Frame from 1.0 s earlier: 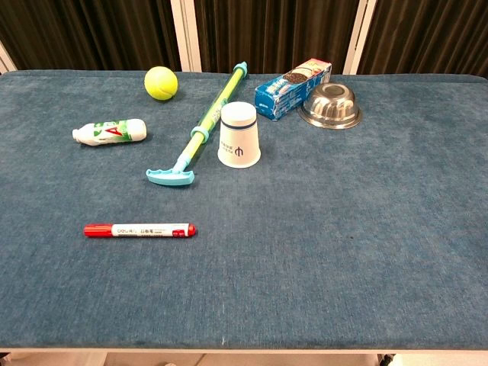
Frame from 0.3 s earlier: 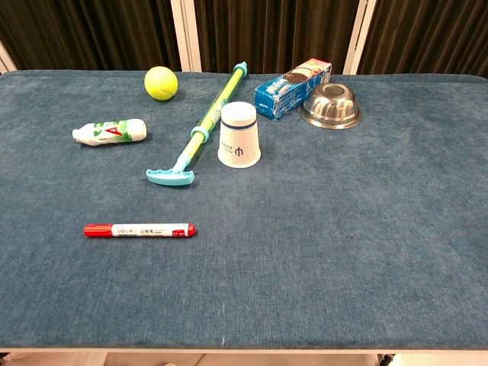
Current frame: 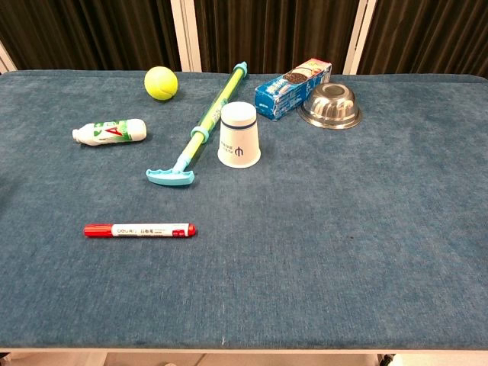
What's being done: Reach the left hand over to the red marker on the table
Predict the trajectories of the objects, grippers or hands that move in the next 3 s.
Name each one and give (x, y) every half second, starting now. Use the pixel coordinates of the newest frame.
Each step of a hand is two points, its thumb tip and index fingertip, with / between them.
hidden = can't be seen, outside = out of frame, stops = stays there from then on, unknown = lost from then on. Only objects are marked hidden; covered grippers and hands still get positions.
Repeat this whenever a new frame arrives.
red and white marker: (140, 230) (140, 230) (140, 230) (140, 230) (140, 230) (138, 231) (120, 160)
five-fingered robot hand: outside (6, 220)/(44, 131) (96, 251)/(128, 190) (140, 249)/(161, 207) (142, 246)/(156, 218) (146, 240)/(153, 223) (124, 171)/(134, 151)

